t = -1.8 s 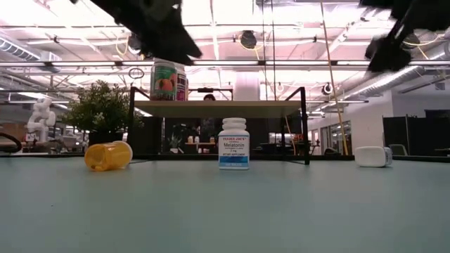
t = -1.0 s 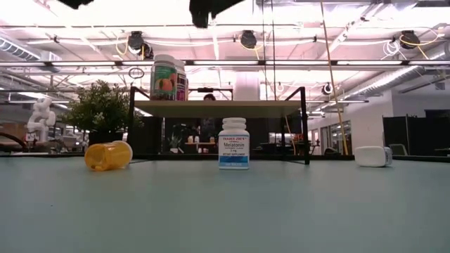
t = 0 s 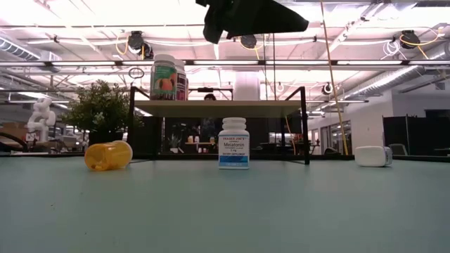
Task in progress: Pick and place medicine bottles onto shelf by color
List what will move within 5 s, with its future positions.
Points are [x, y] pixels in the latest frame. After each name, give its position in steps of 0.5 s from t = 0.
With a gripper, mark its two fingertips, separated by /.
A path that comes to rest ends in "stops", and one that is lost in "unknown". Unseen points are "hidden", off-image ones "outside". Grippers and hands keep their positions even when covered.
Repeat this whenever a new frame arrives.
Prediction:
green-capped supplement bottle: hidden hidden [399, 32] [363, 17] hidden hidden hidden hidden hidden hidden hidden
robot's left gripper: [305, 25]/outside [308, 27]/outside [342, 52]/[396, 14] [348, 52]/[395, 13] [364, 41]/[404, 3] [375, 7]/outside outside outside outside outside [219, 16]/outside
robot's right gripper: outside outside [412, 1]/[366, 27] outside/[343, 12] outside/[345, 8] outside outside outside outside outside outside

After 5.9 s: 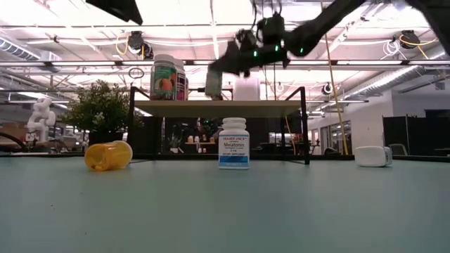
green-capped supplement bottle: [214, 81] [211, 86] [207, 92] stops
robot's left gripper: [130, 20]/[142, 23] [129, 29]/[142, 34] [128, 36]/[141, 44] [127, 38]/[140, 46] [129, 37]/[141, 45] [133, 37]/[145, 43] [140, 51]/[153, 55] [162, 43]/[175, 41] [116, 42]/[126, 28] outside outside
robot's right gripper: [211, 65]/[216, 69] [204, 77]/[208, 81] [204, 80]/[207, 84] [206, 72]/[211, 78] [228, 41]/[229, 49] [260, 33]/[259, 45] [283, 46]/[276, 63] [304, 65]/[299, 82] [310, 38]/[298, 70] [276, 23]/[265, 66] outside/[255, 46]

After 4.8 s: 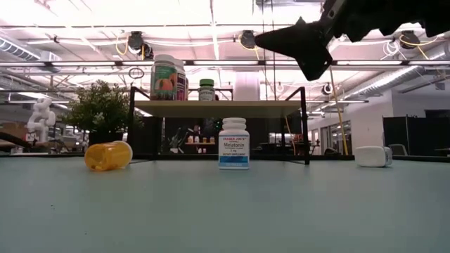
robot's right gripper: outside/[258, 41] [265, 11]/[255, 54] [272, 17]/[261, 61] [273, 22]/[262, 65] [273, 22]/[262, 65] [278, 23]/[265, 67] [277, 23]/[265, 68] [280, 33]/[268, 75] [280, 32]/[267, 75] [280, 32]/[267, 75] [275, 17]/[263, 63]

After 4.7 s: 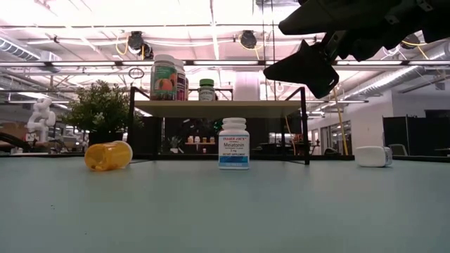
white melatonin bottle with blue label: hidden hidden [167, 13] [224, 3] [230, 1] [231, 6] [233, 8] [236, 11] [238, 19] [262, 23] [266, 22]
robot's left gripper: outside outside [101, 30]/[117, 18] [220, 8]/[239, 5] [227, 2]/[246, 2] [227, 9]/[245, 10] [232, 8]/[252, 8] [231, 16]/[251, 17] [225, 19]/[250, 20] outside outside
robot's right gripper: [280, 32]/[267, 75] outside/[255, 34] outside outside/[237, 20] outside/[242, 14] outside outside/[243, 19] [234, 1]/[240, 23] [238, 2]/[243, 19] [274, 18]/[263, 29] [278, 22]/[266, 33]

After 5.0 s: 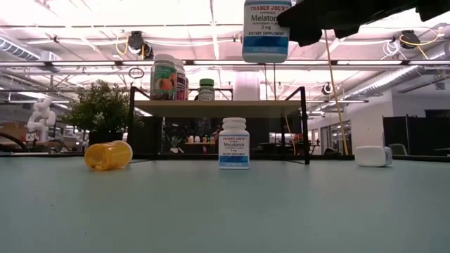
white melatonin bottle with blue label: [266, 22] [268, 25] [265, 27] [229, 25] [208, 69] [207, 83] [206, 86] [205, 88] stops
robot's left gripper: outside [274, 3]/outside [268, 7]/outside [232, 9]/[236, 0] [210, 62]/[213, 60] [214, 75]/[216, 74] [211, 78]/[214, 78] [211, 78]/[214, 77] [211, 78]/[215, 77] [211, 70]/[215, 72] [222, 66]/[222, 69]
robot's right gripper: [278, 22]/[266, 33] [278, 23]/[266, 34] [275, 21]/[265, 34] outside [300, 30]/[304, 43] outside/[314, 7] outside stops

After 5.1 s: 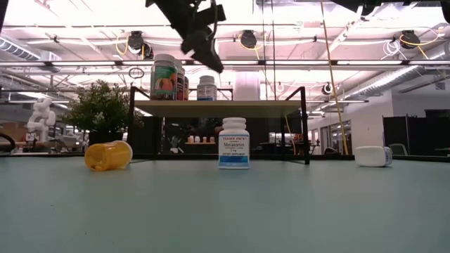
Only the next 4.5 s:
robot's left gripper: [222, 69]/[221, 73] [216, 92]/[215, 94] [214, 96]/[213, 98] [218, 93]/[217, 95] [217, 93]/[217, 95] [227, 59]/[228, 61] [231, 74]/[233, 72] [232, 97]/[234, 93] [238, 127]/[237, 127] [235, 129]/[234, 129]
robot's right gripper: outside outside outside outside outside [315, 11]/[324, 17] [299, 21]/[303, 36] [299, 1]/[300, 20] stops

